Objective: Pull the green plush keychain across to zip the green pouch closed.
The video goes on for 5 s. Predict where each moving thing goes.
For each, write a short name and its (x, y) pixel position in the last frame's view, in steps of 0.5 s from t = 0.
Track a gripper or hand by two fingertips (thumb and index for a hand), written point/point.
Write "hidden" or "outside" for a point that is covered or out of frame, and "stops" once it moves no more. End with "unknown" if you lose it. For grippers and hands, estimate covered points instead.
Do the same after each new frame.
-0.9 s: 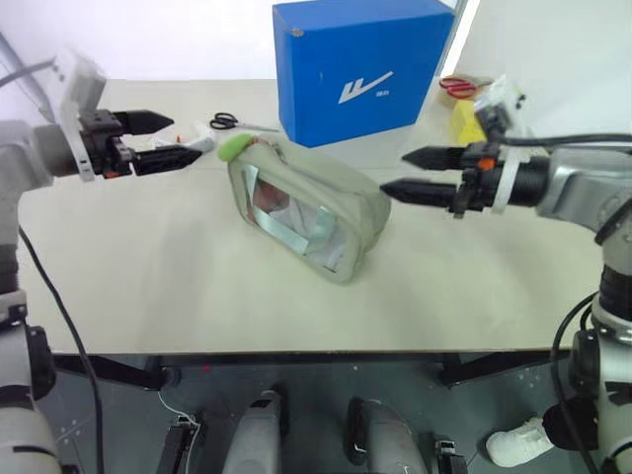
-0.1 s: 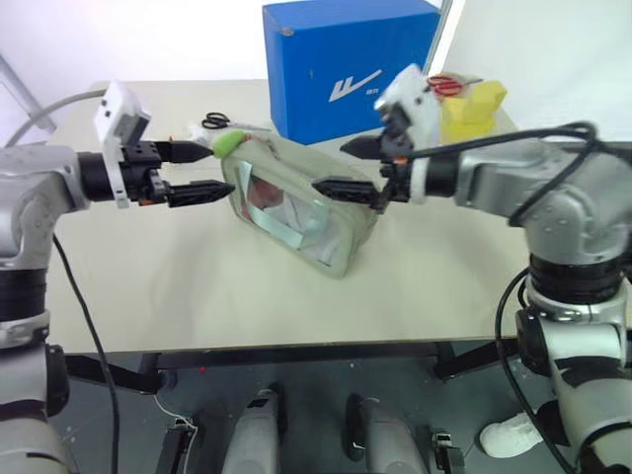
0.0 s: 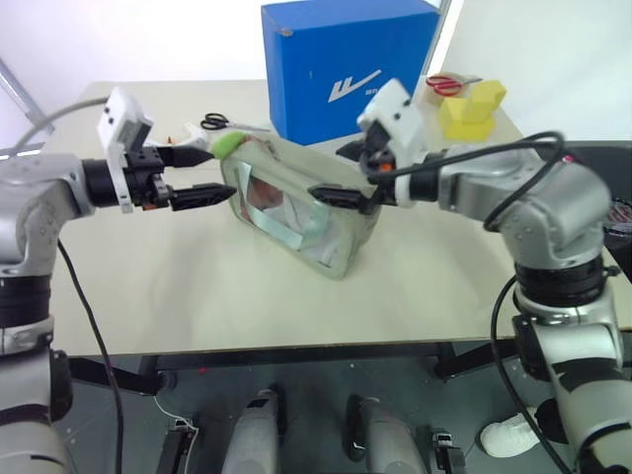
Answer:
green pouch: (299, 205) (285, 191) (272, 177) (271, 208) stops
green plush keychain: (228, 144) (203, 140) (178, 136) (190, 170) (191, 174) (190, 172) (187, 170) (194, 160) (223, 155) (241, 156) (245, 158)
left gripper: (214, 156)/(238, 190) (210, 161)/(235, 195) (205, 166)/(231, 199) (205, 163)/(231, 196) (193, 160)/(221, 192) (183, 162)/(210, 193) (175, 164)/(200, 194) (190, 170)/(199, 180) (216, 167)/(220, 174) (205, 160)/(215, 179) (196, 176)/(210, 200)
right gripper: (336, 151)/(307, 191) (323, 158)/(305, 184) (310, 165)/(303, 178) (311, 194)/(303, 207) (320, 172)/(317, 207) (322, 179)/(319, 208) (322, 196)/(317, 210) (320, 198)/(315, 208) (318, 189)/(313, 199) stops
human hand: outside outside outside outside (630, 174)/(629, 185) outside outside (594, 172)/(583, 175) (615, 205)/(604, 210) (624, 218)/(612, 223) (605, 192)/(592, 196)

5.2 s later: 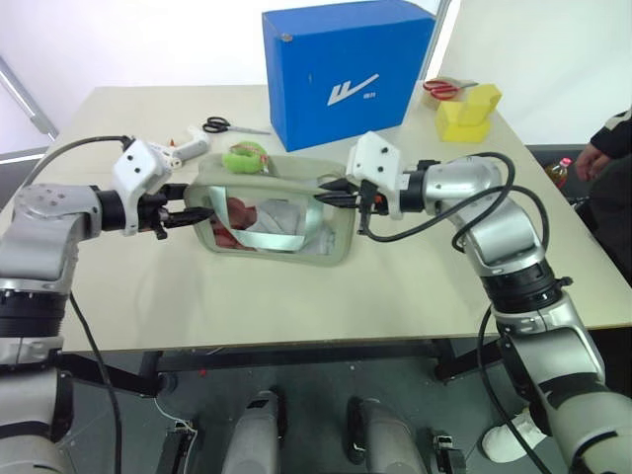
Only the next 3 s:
green pouch: (270, 209) (273, 209) (277, 208) (278, 209) (278, 209) (285, 209) (286, 211)
green plush keychain: (245, 158) (248, 157) (251, 156) (261, 153) (277, 149) (369, 176) hidden
left gripper: (199, 189)/(214, 211) (205, 194)/(216, 206) (210, 198)/(217, 205) (212, 200)/(218, 205) (212, 201)/(218, 206) (217, 201)/(223, 205) (218, 201)/(224, 205)
right gripper: (318, 186)/(313, 197) (296, 159)/(289, 184) (269, 126)/(260, 168) (260, 136)/(252, 169) (271, 147)/(268, 160) (366, 170)/(364, 179) (389, 218)/(386, 226)
human hand: (594, 176)/(581, 180) (606, 195)/(594, 198) (619, 217)/(607, 220) (618, 215)/(607, 219) (624, 217)/(613, 221) outside (609, 194)/(598, 199)

